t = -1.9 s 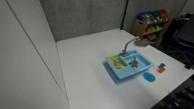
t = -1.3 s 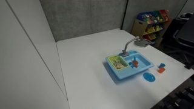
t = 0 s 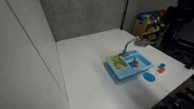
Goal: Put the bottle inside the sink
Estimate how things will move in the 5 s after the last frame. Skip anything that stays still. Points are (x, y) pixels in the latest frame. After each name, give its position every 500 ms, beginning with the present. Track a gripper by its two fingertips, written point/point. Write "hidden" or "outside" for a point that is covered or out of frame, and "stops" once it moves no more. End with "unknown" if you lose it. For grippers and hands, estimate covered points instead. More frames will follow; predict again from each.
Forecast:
gripper: (175, 32)/(161, 32) (161, 36)/(148, 36) (152, 42)/(140, 44) (149, 46)/(138, 48) (148, 47)/(137, 49) (141, 51)/(132, 54) (133, 56)/(125, 59) (130, 60)/(123, 62) (130, 60)/(122, 63) (126, 62)/(119, 65) (123, 63)/(117, 67)

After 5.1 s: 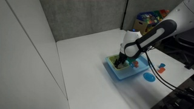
small beige bottle: (119, 65) (119, 65) (118, 64) (117, 62) (119, 57) (127, 55) (139, 55) (147, 57) (149, 61) (148, 62) (146, 63)
gripper: (122, 63)/(116, 67) (121, 65)/(116, 68) (120, 65)/(117, 67) (119, 62)/(116, 64) (121, 58)/(119, 60) (130, 57)/(128, 58) (141, 56)/(138, 57) (150, 59)/(147, 59) (152, 63)/(148, 63) (150, 65)/(147, 65) (153, 65)/(145, 65)

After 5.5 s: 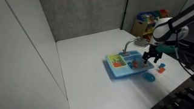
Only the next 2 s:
gripper: (155, 63)/(145, 64) (156, 59)/(146, 60) (157, 53)/(147, 55) (159, 42)/(149, 45) (165, 32)/(154, 34)

